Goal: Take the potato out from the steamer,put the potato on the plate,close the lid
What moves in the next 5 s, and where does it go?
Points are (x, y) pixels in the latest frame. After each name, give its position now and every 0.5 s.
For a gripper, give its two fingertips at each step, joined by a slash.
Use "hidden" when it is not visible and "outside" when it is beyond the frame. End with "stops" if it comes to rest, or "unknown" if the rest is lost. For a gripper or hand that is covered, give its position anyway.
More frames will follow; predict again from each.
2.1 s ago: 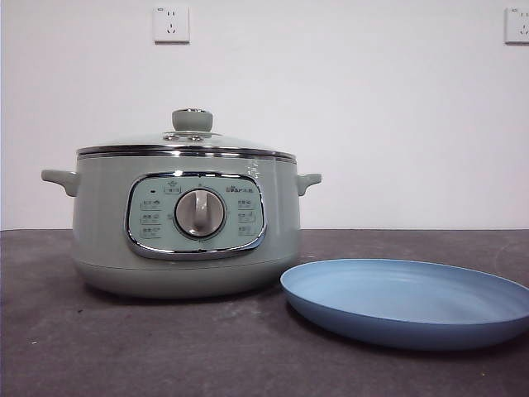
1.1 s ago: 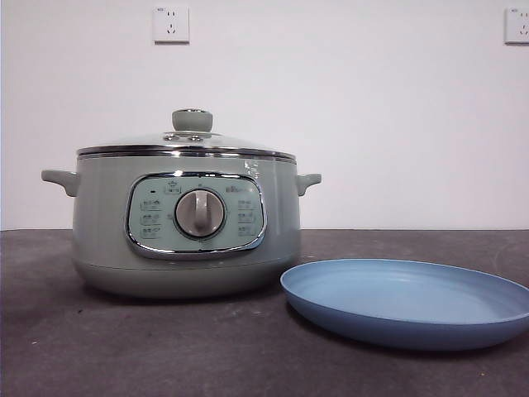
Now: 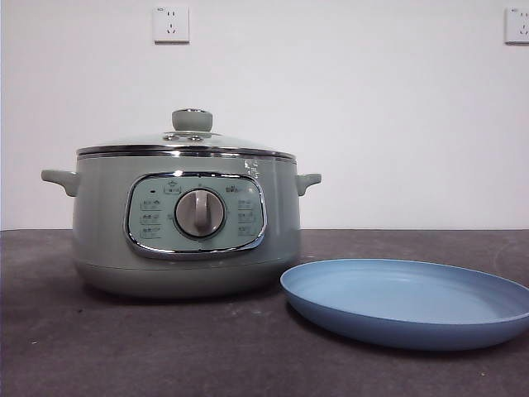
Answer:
glass lid with knob: (187, 141) (187, 141) (187, 141) (187, 141) (187, 141) (187, 141) (186, 134) (151, 85) (80, 4) hidden hidden
left gripper: outside outside outside (141, 52)/(194, 21) (169, 127)/(222, 112) (174, 130)/(223, 121) (174, 117)/(211, 114) (169, 101)/(207, 98) outside outside outside
right gripper: outside (507, 17)/(509, 18) (507, 17)/(509, 18) (507, 17)/(509, 18) (507, 17)/(509, 18) (514, 25)/(517, 26) (511, 23)/(514, 25) (457, 12)/(469, 26) (327, 1)/(366, 46) (192, 22)/(261, 85) (142, 119)/(217, 151)

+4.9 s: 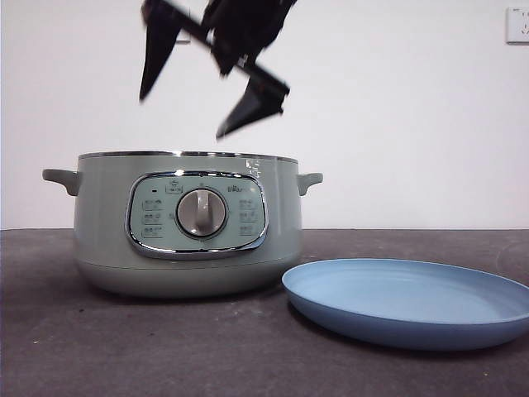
glass lid with knob: hidden hidden hidden hidden hidden hidden hidden (62, 0) (103, 18) (157, 77) (186, 126)
orange-brown potato: hidden hidden hidden (248, 46) (383, 75) (392, 234) (401, 267) (408, 279) stops
left gripper: outside outside outside outside outside outside outside outside outside (164, 82)/(203, 79) (175, 106)/(212, 101)
right gripper: (141, 102)/(217, 138) (149, 186)/(213, 201) (169, 192)/(209, 201) (215, 40)/(275, 53) (342, 71)/(417, 64) (349, 223)/(423, 222) (359, 257)/(431, 256) (360, 268)/(442, 275) (362, 188)/(445, 209) (439, 55)/(478, 82) outside

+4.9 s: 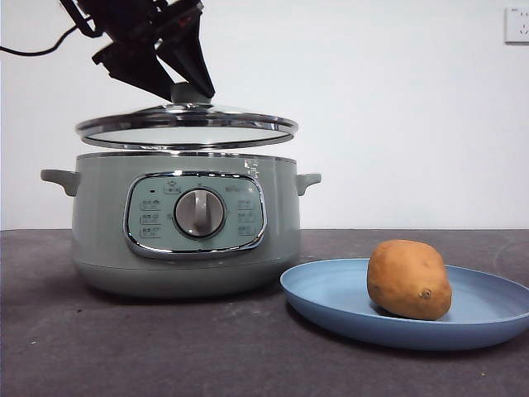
glass lid with knob: (187, 123) (184, 135) (185, 135) (188, 141) stops
left gripper: (175, 102)/(212, 97) (174, 120)/(211, 116) (175, 120)/(212, 116) (177, 126)/(217, 122) (170, 123)/(221, 112) outside outside outside outside outside outside

